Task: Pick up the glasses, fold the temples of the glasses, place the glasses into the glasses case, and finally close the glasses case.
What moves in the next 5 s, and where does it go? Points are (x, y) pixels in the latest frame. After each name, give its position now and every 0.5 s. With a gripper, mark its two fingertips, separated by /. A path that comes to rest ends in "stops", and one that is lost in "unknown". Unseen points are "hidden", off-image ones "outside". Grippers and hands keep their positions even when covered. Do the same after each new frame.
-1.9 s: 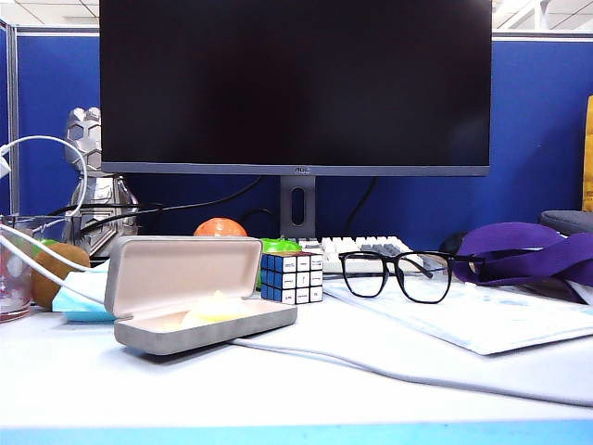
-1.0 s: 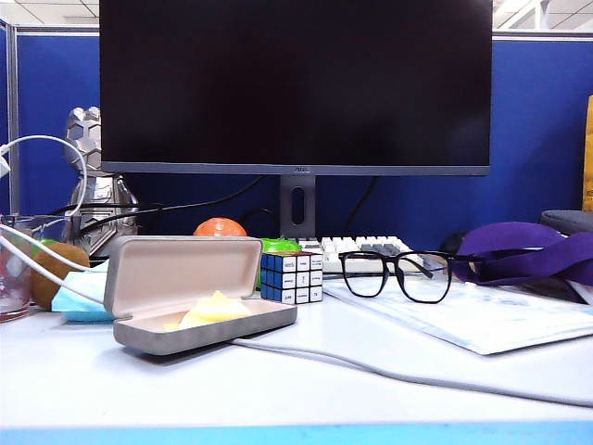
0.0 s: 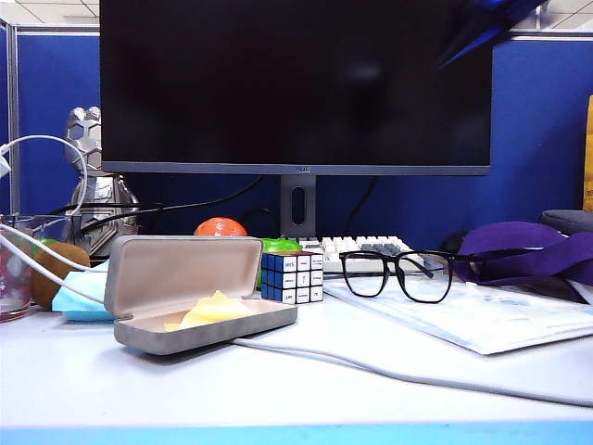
black-framed glasses: (408, 274) (408, 274) (408, 274) (408, 274) (399, 257) (357, 88) hidden hidden hidden hidden hidden
robot's right gripper: (428, 70)/(428, 70) (370, 210)/(390, 213) (377, 252)/(390, 252) (379, 272)/(392, 271) (377, 264)/(380, 264) (339, 73)/(341, 75) outside outside outside outside outside

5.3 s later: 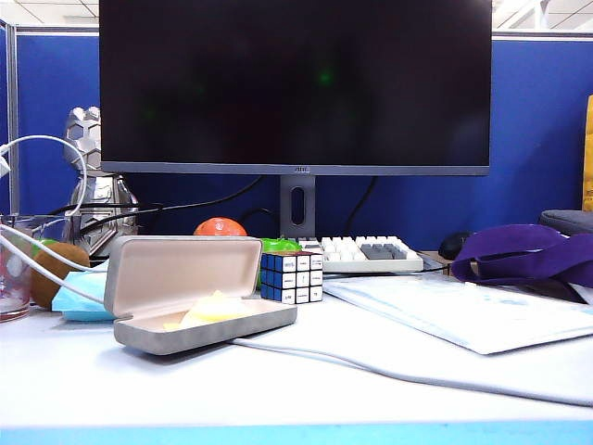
black-framed glasses: hidden hidden hidden hidden hidden hidden hidden hidden hidden (334, 62) (297, 177)
robot's right gripper: outside outside outside outside outside outside outside outside outside (326, 70)/(327, 73) (301, 169)/(301, 169)

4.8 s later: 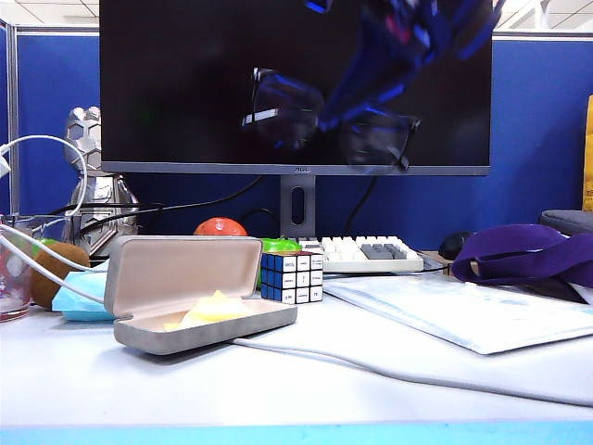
black-framed glasses: (330, 122) (261, 236) (224, 288) (228, 273) (224, 294) (229, 296) (227, 305) (223, 306) (219, 310) (215, 313) (215, 313)
gray glasses case: (198, 296) (199, 296) (200, 295) (203, 291) (206, 295) (211, 297) stops
robot's left gripper: outside outside outside outside outside outside outside outside outside outside (216, 54)/(216, 54)
robot's right gripper: (319, 120)/(319, 121) (248, 245)/(247, 244) (226, 286)/(225, 283) (225, 269)/(224, 267) (223, 297)/(222, 295) (230, 300)/(228, 298) (227, 306)/(226, 304) (222, 304)/(217, 295) (223, 249)/(218, 239) (210, 227)/(210, 227) (303, 236)/(303, 236)

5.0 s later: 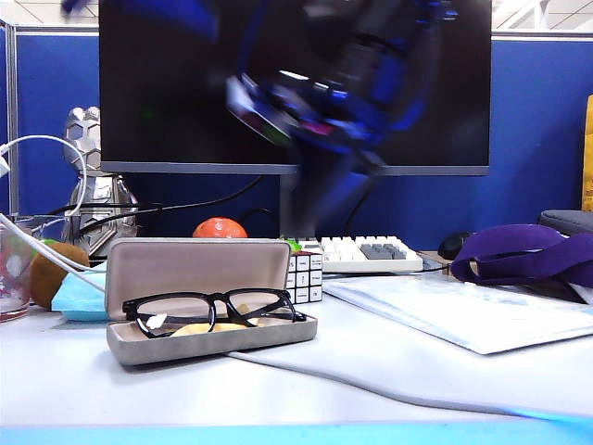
robot's left gripper: (216, 44)/(216, 44) (244, 165)/(244, 165) (254, 203)/(254, 203) (229, 196)/(229, 196) (237, 189)/(237, 189) (238, 188)/(238, 188) (238, 188)/(238, 188) (240, 185)/(240, 185) (229, 200)/(229, 200) (226, 205)/(226, 205) (224, 241)/(224, 241)
robot's right gripper: (297, 234)/(297, 234) (333, 268)/(333, 268) (311, 302)/(311, 302) (371, 298)/(371, 298) (382, 171)/(382, 172) (384, 129)/(384, 129) (388, 237)/(388, 237) (328, 305)/(328, 305) (302, 318)/(302, 318) (293, 340)/(293, 340) (294, 344)/(294, 344)

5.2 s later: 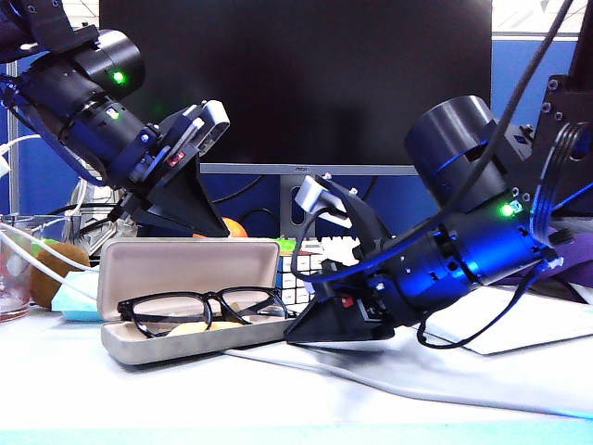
gray glasses case: (200, 301) (202, 301) (205, 314) (207, 325) stops
robot's left gripper: (228, 239)/(228, 239) (228, 247)/(228, 247) (267, 298)/(267, 298) (257, 175)/(257, 175) outside outside outside outside outside outside outside
robot's right gripper: (286, 340)/(286, 340) (285, 340)/(285, 340) (285, 340)/(285, 340) (282, 209)/(283, 209) outside (536, 144)/(536, 144) (561, 273)/(561, 273) (563, 280)/(564, 280) stops

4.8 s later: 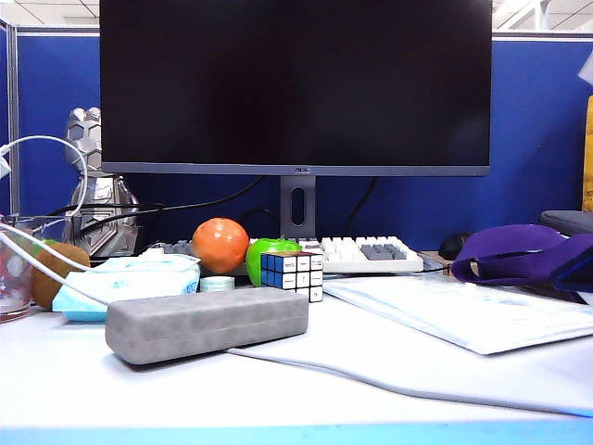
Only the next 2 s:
robot's right gripper: (564, 281)/(564, 281) outside outside stops

